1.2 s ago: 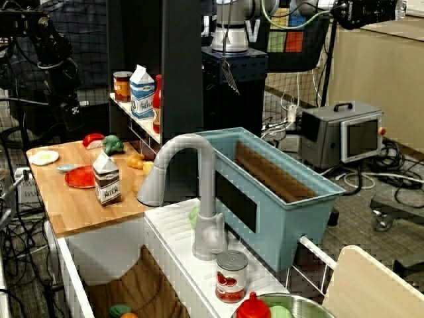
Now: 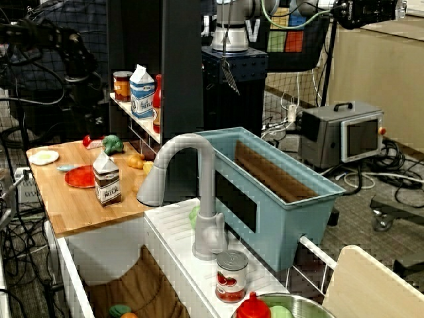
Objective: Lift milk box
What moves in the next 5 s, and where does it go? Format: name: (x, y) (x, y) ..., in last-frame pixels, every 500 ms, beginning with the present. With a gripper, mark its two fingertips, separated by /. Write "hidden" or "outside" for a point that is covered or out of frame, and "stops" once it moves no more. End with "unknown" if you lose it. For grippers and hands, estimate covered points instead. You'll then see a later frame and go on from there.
black robot gripper: (81, 131)/(97, 140) (80, 133)/(97, 141) (79, 134)/(96, 143) (82, 137)/(98, 146) (86, 141)/(102, 150) (91, 144)/(107, 153) (93, 148)/(109, 157) (93, 152)/(108, 162) (92, 156)/(107, 166) (91, 160)/(106, 170) (89, 161)/(103, 170)

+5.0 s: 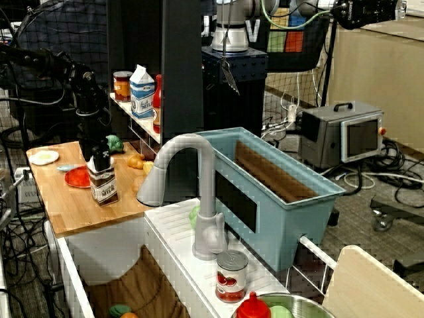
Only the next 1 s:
brown and white milk carton: (103, 180) (121, 137) (115, 77)
black robot gripper: (89, 161)/(103, 170) (108, 117)/(121, 121) (98, 56)/(113, 56)

